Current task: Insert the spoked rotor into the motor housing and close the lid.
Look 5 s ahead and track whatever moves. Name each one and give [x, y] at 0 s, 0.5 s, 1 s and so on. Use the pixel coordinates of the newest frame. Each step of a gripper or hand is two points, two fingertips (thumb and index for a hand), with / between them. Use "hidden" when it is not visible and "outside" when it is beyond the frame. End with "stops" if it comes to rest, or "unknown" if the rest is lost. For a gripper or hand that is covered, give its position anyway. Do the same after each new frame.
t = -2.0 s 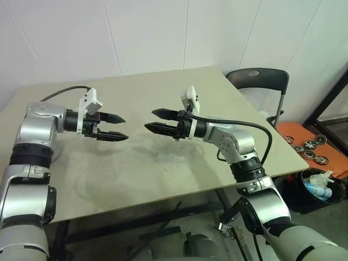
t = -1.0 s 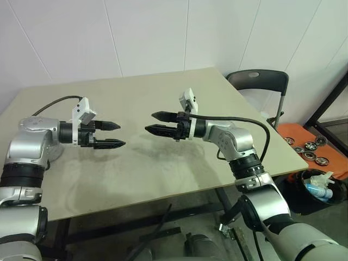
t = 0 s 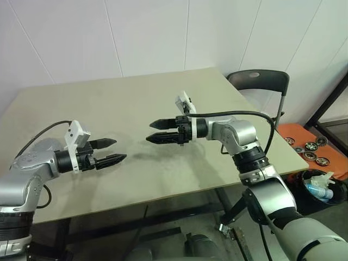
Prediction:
silver motor housing: [50, 150] [50, 150] [50, 150] [50, 150] [67, 146] [155, 123] [222, 121] [228, 122] [227, 122] [227, 122] [230, 121]
round motor lid with circuit board: [48, 147] [48, 147] [48, 147] [52, 146] [69, 141] [156, 119] [223, 117] [229, 119] [228, 119] hidden [229, 109]
left gripper: [117, 141]/[127, 156] [118, 137]/[128, 151] [120, 132]/[130, 147] [119, 133]/[129, 148] [118, 135]/[128, 151] [115, 133]/[126, 148] [114, 132]/[126, 147] [114, 132]/[126, 146] [115, 132]/[126, 146] [116, 132]/[127, 147] [119, 132]/[129, 146]
right gripper: [149, 125]/[146, 139] [154, 127]/[150, 140] [159, 128]/[154, 142] [161, 131]/[155, 145] [158, 130]/[153, 145] [156, 130]/[151, 145] [156, 129]/[150, 142] [155, 128]/[150, 142] [156, 129]/[151, 142] [157, 129]/[152, 143] [160, 130]/[154, 144]
hand on the left: outside outside outside outside [129, 121]/[124, 116] [179, 118]/[161, 114] [236, 125]/[209, 117] [242, 121]/[217, 118] [240, 119]/[215, 116] [233, 114]/[214, 112] [231, 108]/[218, 102]
hand on the right: outside outside outside [268, 139]/[257, 146] [220, 144]/[207, 149] [221, 144]/[209, 150] [222, 144]/[209, 150] [226, 123]/[219, 133] [218, 121]/[215, 131] [222, 109]/[213, 115] [227, 98]/[218, 103]

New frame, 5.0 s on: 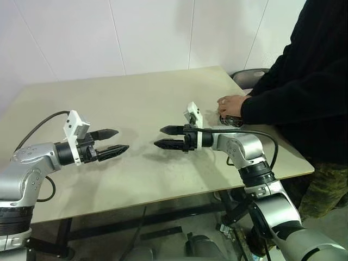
silver motor housing: [230, 121] [231, 121] [229, 121] [233, 122] [242, 127] stops
round motor lid with circuit board: [229, 109] [225, 101] [221, 100] [221, 102] [232, 105] stops
spoked rotor: [231, 119] [231, 117] [231, 117] [234, 118] hidden [253, 98] [227, 82] [258, 44] [258, 49] [246, 70] [238, 57]
left gripper: [119, 132]/[129, 146] [121, 135]/[132, 150] [119, 133]/[130, 148] [121, 130]/[132, 145] [127, 132]/[137, 147] [124, 136]/[135, 151] [122, 134]/[133, 148] stops
hand on the left: [231, 108]/[218, 102] [231, 98]/[231, 108] [236, 106]/[227, 111] [231, 108]/[231, 111] [239, 115]/[243, 116] [249, 90]/[257, 90] [231, 83]/[233, 86] [248, 44]/[237, 53] [258, 34]/[246, 44] [238, 59]/[233, 66] [233, 46]/[226, 54]
hand on the right: [227, 98]/[218, 103] [237, 117]/[223, 120] [237, 113]/[225, 115] [234, 111]/[225, 114] [242, 117]/[229, 122] [252, 100]/[246, 109] [251, 94]/[239, 100] [269, 27]/[236, 47] [266, 25]/[233, 45] [244, 57]/[226, 70] [238, 42]/[220, 56]

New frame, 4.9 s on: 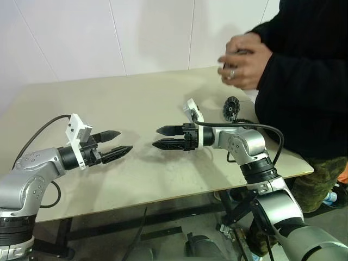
spoked rotor: [238, 60] [240, 44] [260, 37] [272, 43] [278, 51] [290, 51] [326, 90] hidden hidden hidden hidden
left gripper: [121, 133]/[133, 147] [121, 133]/[133, 147] [122, 132]/[133, 147] [125, 131]/[136, 146] [128, 129]/[138, 144] [126, 130]/[137, 144] [119, 147]/[130, 164] [110, 149]/[120, 168] [109, 135]/[117, 149] [111, 130]/[115, 135] [110, 126]/[112, 130]
right gripper: [156, 130]/[152, 144] [155, 130]/[151, 144] [156, 130]/[152, 143] [158, 131]/[154, 144] [160, 130]/[155, 143] [160, 129]/[155, 142] [171, 147]/[170, 162] [181, 152]/[181, 170] [182, 146]/[182, 157] [181, 142]/[181, 146] [180, 137]/[180, 140]
hand on the left: [233, 49]/[226, 57] [232, 35]/[224, 45] [257, 22]/[247, 31] [267, 33]/[256, 39] [272, 43]/[262, 50] [283, 45]/[272, 56] [312, 78]/[311, 81] outside outside outside outside
hand on the right: [238, 46]/[219, 60] [240, 25]/[223, 41] [269, 8]/[243, 35] [279, 13]/[257, 38] [282, 23]/[265, 42] [293, 24]/[276, 42] [326, 74]/[309, 89] outside outside outside outside

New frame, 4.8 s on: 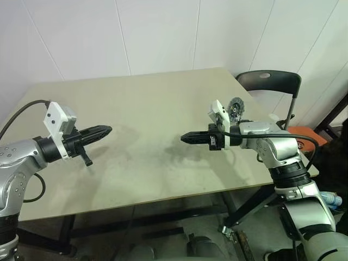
left gripper: [111, 127]/[112, 129] [109, 125]/[113, 130] [108, 123]/[114, 131] [111, 126]/[114, 131] [111, 129]/[115, 134] [112, 131]/[116, 137] [112, 133]/[116, 139] [111, 132]/[119, 142] [116, 136]/[122, 145] [116, 131]/[118, 134] [107, 113]/[109, 115]
right gripper: [181, 137]/[181, 139] [179, 137]/[179, 141] [178, 136]/[177, 142] [178, 136]/[177, 140] [178, 136]/[177, 141] [178, 136]/[177, 141] [177, 137]/[177, 142] [176, 134]/[175, 142] [175, 131]/[174, 139] [175, 136]/[174, 139] [174, 125]/[174, 126]

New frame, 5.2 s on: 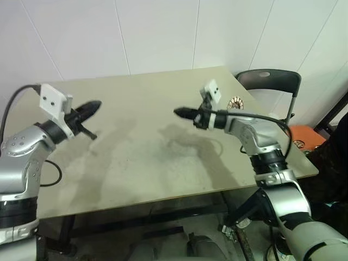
spoked rotor: hidden hidden [319, 58] [300, 41] [292, 38] [294, 37] [297, 36] [292, 36] [293, 36] [302, 33] [308, 30]
left gripper: [100, 101]/[102, 103] [43, 59]/[46, 59] [106, 60]/[108, 61] [103, 51]/[105, 51] [97, 75]/[99, 76] [102, 90]/[104, 91] [102, 60]/[105, 61] [142, 34]/[144, 35] [170, 30]/[171, 31] [163, 79]/[164, 80] [165, 106]/[166, 108]
right gripper: [174, 110]/[173, 111] [217, 48]/[215, 48] [183, 54]/[182, 55] [180, 53]/[178, 55] [202, 88]/[200, 88] [203, 87]/[201, 88] [202, 62]/[200, 63] [178, 55]/[176, 57] [159, 65]/[158, 68] [183, 104]/[181, 107] [178, 125]/[177, 128]
hand on the left: outside outside [293, 43]/[299, 52] [285, 33]/[284, 43] [289, 26]/[281, 39] [296, 22]/[283, 38] outside outside outside outside outside
hand on the right: outside outside [319, 54]/[294, 59] [306, 25]/[279, 40] [300, 19]/[273, 35] [302, 18]/[275, 33] [304, 16]/[280, 31] [298, 17]/[274, 31] [299, 16]/[274, 31] [310, 13]/[283, 28] [317, 10]/[289, 25]

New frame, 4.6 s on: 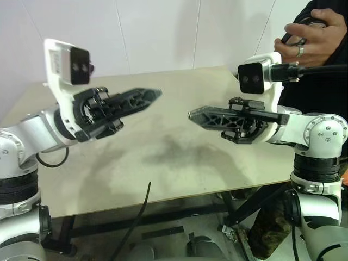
spoked rotor: [304, 33] [309, 30] [313, 27] [314, 26] [315, 25] [317, 24] [290, 45] [263, 65] [233, 79] hidden hidden
left gripper: [160, 91]/[162, 92] [166, 110]/[167, 112] [172, 130]/[173, 132] [164, 134]/[165, 136] [160, 138]/[161, 140] [157, 140]/[158, 142] [155, 141]/[156, 142] [153, 141]/[154, 143] [150, 141]/[151, 142] [153, 135]/[154, 137] [155, 130]/[156, 132]
right gripper: [189, 113]/[188, 116] [175, 128]/[174, 131] [160, 142]/[160, 145] [167, 139]/[167, 142] [170, 138]/[169, 141] [171, 138]/[170, 140] [173, 138]/[173, 141] [176, 138]/[176, 141] [178, 137]/[178, 140] [167, 133]/[167, 135] [157, 128]/[157, 131]
hand on the left: outside outside outside outside outside outside outside outside [225, 76]/[216, 80] [166, 119]/[157, 118] [107, 162]/[98, 156]
hand on the right: [312, 13]/[285, 28] [318, 9]/[290, 24] [324, 6]/[295, 21] [324, 6]/[295, 21] [324, 5]/[296, 20] [328, 3]/[300, 18] [299, 28]/[276, 39] [269, 53]/[251, 60] [227, 77]/[213, 85] outside outside

